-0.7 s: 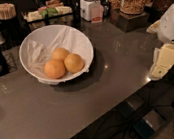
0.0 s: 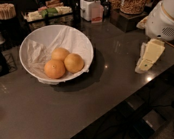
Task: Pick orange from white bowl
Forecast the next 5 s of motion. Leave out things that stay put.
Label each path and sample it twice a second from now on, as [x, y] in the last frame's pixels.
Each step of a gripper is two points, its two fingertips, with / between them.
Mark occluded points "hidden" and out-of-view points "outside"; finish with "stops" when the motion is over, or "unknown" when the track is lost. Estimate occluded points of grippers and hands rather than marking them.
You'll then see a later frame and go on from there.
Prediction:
robot gripper with cream fingers: [138, 71]/[138, 26] [129, 66]/[129, 21] [118, 64]/[121, 21] [108, 64]/[112, 23] [97, 62]/[103, 25] [92, 64]/[96, 28] [79, 69]/[81, 35] [78, 70]/[80, 36] [77, 69]/[79, 39] [76, 68]/[78, 41] [75, 70]/[77, 43]

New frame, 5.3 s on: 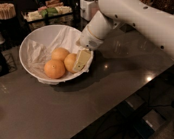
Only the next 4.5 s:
yellowish orange: [74, 63] [74, 63] [74, 63] [74, 63] [74, 63] [73, 63] [73, 63] [73, 63] [72, 61] [69, 54]
robot gripper with cream fingers: [75, 71]/[77, 43] [73, 72]/[74, 45] [70, 73]/[72, 47] [69, 74]/[70, 49] [70, 75]/[72, 51] [70, 73]/[72, 53] [70, 72]/[71, 53] [70, 72]/[71, 53] [69, 71]/[70, 52] [67, 65]/[67, 44]

